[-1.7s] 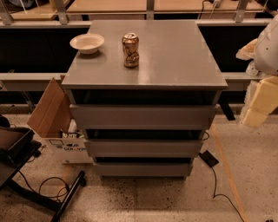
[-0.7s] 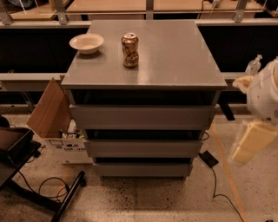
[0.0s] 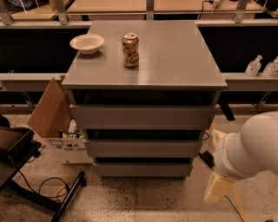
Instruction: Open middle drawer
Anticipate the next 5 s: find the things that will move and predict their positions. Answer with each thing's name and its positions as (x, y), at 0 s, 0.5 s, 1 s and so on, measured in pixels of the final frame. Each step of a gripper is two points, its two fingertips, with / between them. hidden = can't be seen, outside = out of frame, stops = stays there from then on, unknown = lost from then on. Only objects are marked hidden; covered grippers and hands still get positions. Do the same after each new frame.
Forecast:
robot gripper: (213, 132)/(209, 201) (200, 131)/(194, 191) (189, 132)/(184, 188) (179, 133)/(175, 188) (169, 134)/(166, 185) (159, 133)/(156, 181) (152, 132)/(151, 178) (146, 132)/(147, 176) (142, 132)/(142, 175) (139, 132)/(139, 174) (138, 137)/(139, 170)

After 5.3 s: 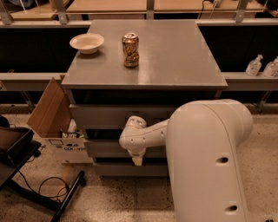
grey drawer: (143, 146) (143, 149) (143, 150) (143, 151) (143, 151) (143, 155) (143, 155) (143, 155) (143, 155) (143, 155) (143, 159)
robot gripper: (137, 142)/(138, 165) (138, 146)/(138, 158) (138, 147)/(138, 156) (138, 148)/(138, 156) (138, 148)/(138, 157) (138, 154)/(138, 163) (138, 155)/(139, 165) (138, 152)/(139, 169) (139, 143)/(139, 180) (140, 151)/(140, 176) (141, 162)/(142, 180)

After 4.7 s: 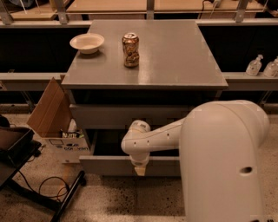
grey drawer: (143, 155) (143, 160) (143, 165) (143, 165) (143, 167) (143, 170) (143, 170) (143, 170) (143, 170) (143, 171) (143, 175)
robot gripper: (140, 154)/(141, 175) (141, 166)/(142, 183) (142, 177)/(143, 190) (142, 177)/(143, 189) (141, 181)/(142, 192) (142, 182)/(144, 199) (141, 179)/(143, 202) (141, 172)/(142, 208) (142, 163)/(142, 219) (146, 183)/(147, 220) (148, 197)/(148, 220)

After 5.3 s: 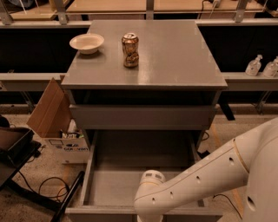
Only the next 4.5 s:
robot gripper: (149, 204)/(149, 220) (149, 210)/(149, 220) (149, 215)/(149, 220) (149, 215)/(149, 220) (149, 210)/(149, 220) (150, 200)/(150, 220) (153, 187)/(152, 220) (171, 161)/(167, 216) (193, 132)/(187, 197) (208, 113)/(201, 185)

